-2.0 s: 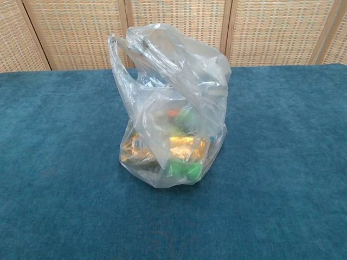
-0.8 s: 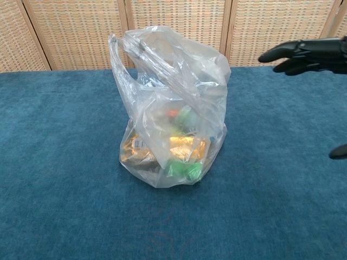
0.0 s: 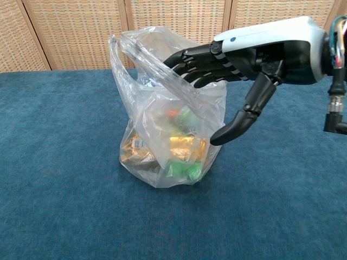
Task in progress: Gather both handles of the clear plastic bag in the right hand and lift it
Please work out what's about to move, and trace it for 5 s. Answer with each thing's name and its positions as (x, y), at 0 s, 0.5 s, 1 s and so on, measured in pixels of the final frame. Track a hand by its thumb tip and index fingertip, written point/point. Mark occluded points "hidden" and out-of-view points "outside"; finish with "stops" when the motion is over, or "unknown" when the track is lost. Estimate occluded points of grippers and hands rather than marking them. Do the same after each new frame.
clear plastic bag with items: (172, 109) (168, 112) (167, 115) (166, 118) (164, 112) (169, 109) (170, 107) (170, 102) (171, 99) (174, 96) (175, 95)
right robot hand: (211, 141)/(162, 66) (156, 134)/(121, 74) (136, 128)/(115, 79) (132, 138)/(119, 111) (93, 61)/(93, 58) (128, 0)/(117, 0) (146, 0)/(138, 0) (161, 0)/(150, 0) (175, 0)/(168, 0) (194, 0)/(188, 0) (201, 0)/(194, 0)

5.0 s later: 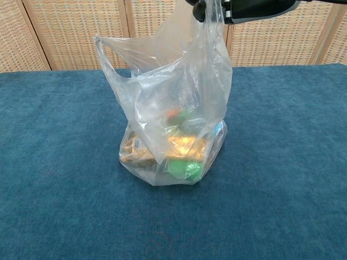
left robot hand: outside (63, 55)/(85, 0) (101, 64)/(122, 32) (120, 44)/(124, 38) (115, 15)/(120, 13) (110, 0)/(115, 0) outside outside outside outside outside
right robot hand: (201, 0)/(194, 0) (204, 0)/(197, 0) (204, 0)/(196, 0) (207, 0)/(200, 0) (209, 0)/(200, 0) (201, 0)/(190, 0) (187, 0)/(177, 0) (174, 0)/(165, 0) (162, 0)/(153, 0) (150, 0)/(141, 2) (143, 0)/(132, 1)

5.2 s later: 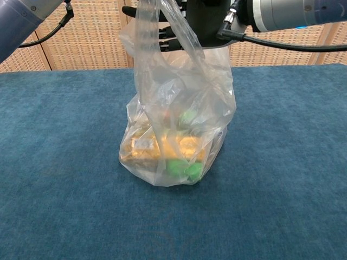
right robot hand: (141, 0)/(128, 0) (140, 0)/(127, 0) (139, 0)/(126, 0) (139, 0)/(125, 0) (139, 0)/(125, 0) (136, 0)/(120, 0) (130, 0)/(113, 0) (125, 0)/(107, 0) (126, 0)/(108, 0) (130, 0)/(115, 0) (134, 0)/(123, 0)

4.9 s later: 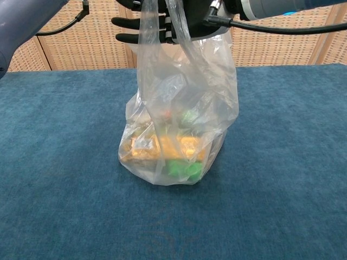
clear plastic bag with items: (178, 96) (179, 96) (180, 96) (181, 96) (182, 96) (183, 95) (183, 93) (185, 90) (186, 87) (179, 82) (166, 76)
right robot hand: (133, 0)/(121, 0) (137, 0)/(127, 0) (142, 0)/(134, 0) (148, 0)/(140, 0) (154, 0)/(148, 0) (162, 0)/(156, 0) (170, 0)/(165, 0) (177, 0)/(173, 0) (180, 0)/(177, 0) outside outside

